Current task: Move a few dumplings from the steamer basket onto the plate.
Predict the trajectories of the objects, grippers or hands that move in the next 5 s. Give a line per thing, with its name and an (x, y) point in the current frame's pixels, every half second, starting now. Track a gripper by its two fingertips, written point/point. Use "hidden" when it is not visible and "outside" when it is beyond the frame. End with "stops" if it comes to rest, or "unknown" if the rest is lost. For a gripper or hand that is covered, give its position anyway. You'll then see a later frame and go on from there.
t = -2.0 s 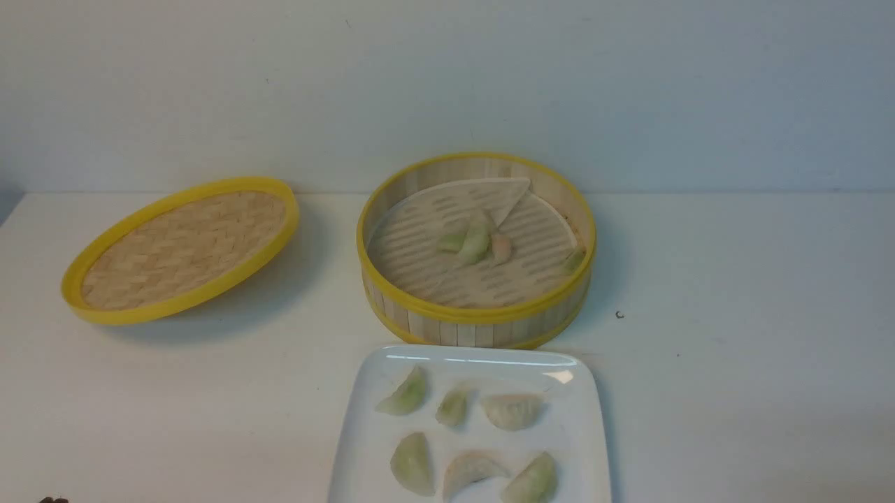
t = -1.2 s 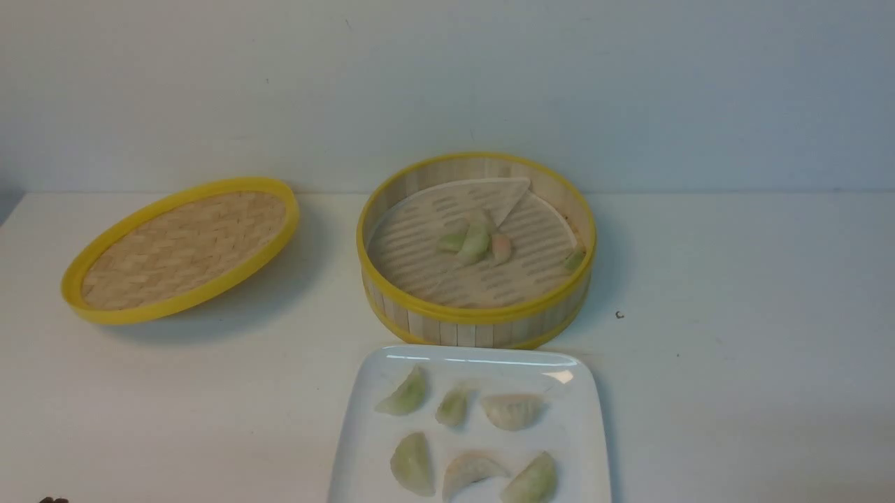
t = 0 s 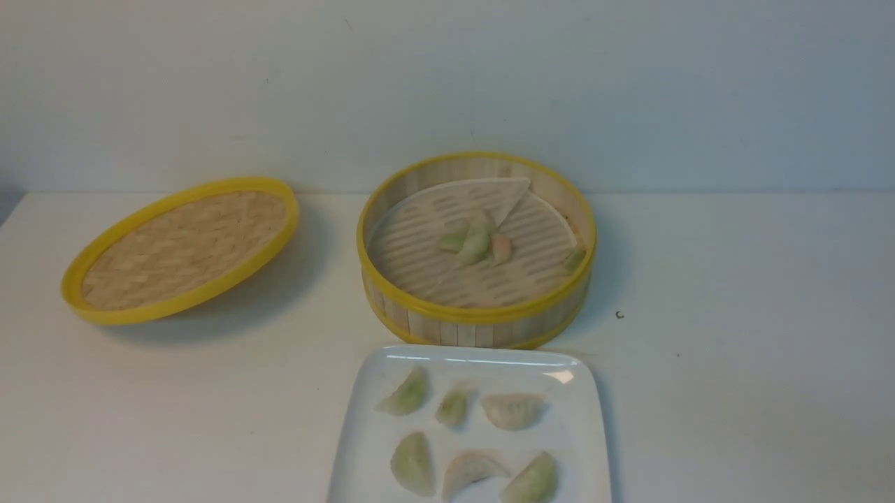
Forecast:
small green dumpling: (454, 238) (454, 238) (454, 238) (457, 238) (461, 238) (470, 236) (464, 212) (400, 264) hidden hidden hidden
pale green dumpling: (475, 238) (475, 238) (475, 238) (479, 238) (483, 238) (495, 233) stops
robot's left gripper: outside (203, 287)/(203, 287) (388, 220)/(388, 220) (427, 224)/(432, 230) (438, 228)/(457, 260) (463, 245)/(466, 249) (462, 199)/(464, 201) (376, 263)/(378, 266) outside outside (382, 441)/(395, 453)
robot's right gripper: outside outside outside outside outside outside outside outside outside outside (847, 324)/(847, 324)

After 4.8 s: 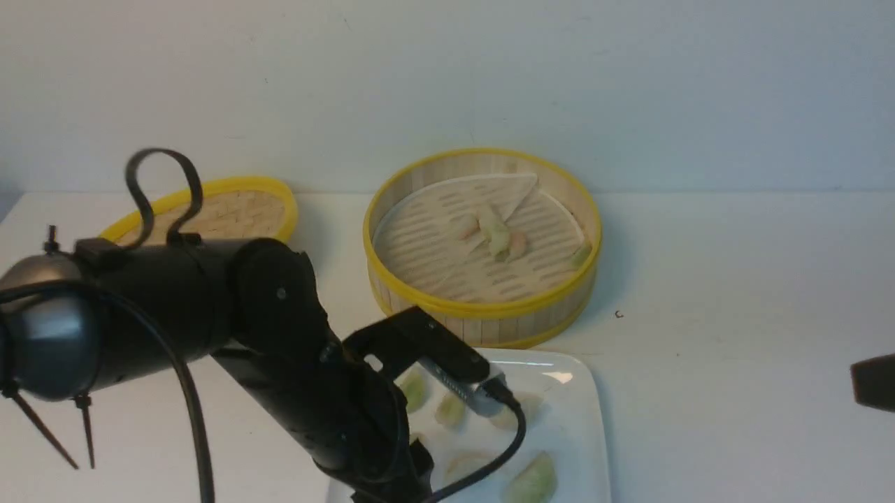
pale green dumpling: (494, 231) (494, 231) (494, 231) (495, 233) (496, 229) (498, 257) hidden hidden hidden hidden hidden
robot's left gripper: (394, 480)/outside (313, 417)/(313, 417) (222, 466)/(222, 466) outside outside outside outside outside outside (69, 412)/(69, 412) (136, 378)/(136, 378)
robot's right gripper: (870, 387)/(871, 387) (762, 215)/(763, 215) (535, 194)/(552, 191) (475, 224)/(512, 213) (485, 227)/(499, 222) (473, 209)/(490, 202) (476, 495)/(495, 484) outside/(489, 500) (540, 413)/(544, 411) outside outside

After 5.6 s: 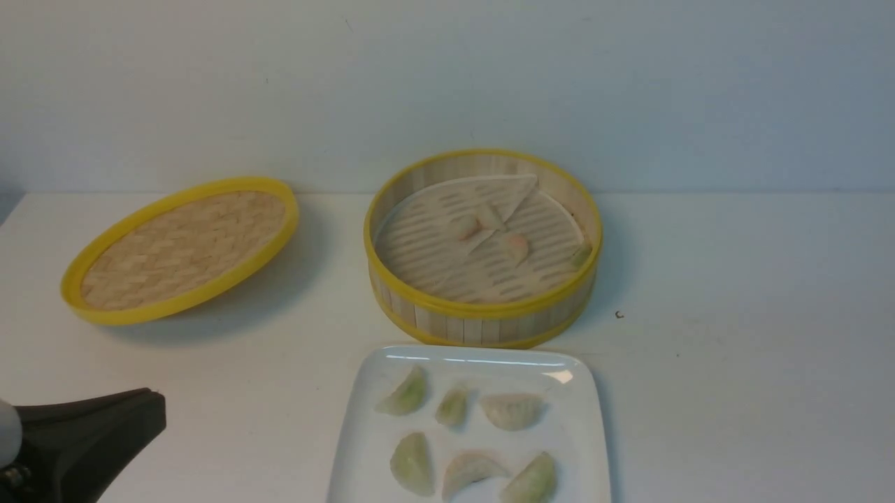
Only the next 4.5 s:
robot's left gripper: (159, 415)/(159, 415) (79, 444)/(79, 444) outside stops

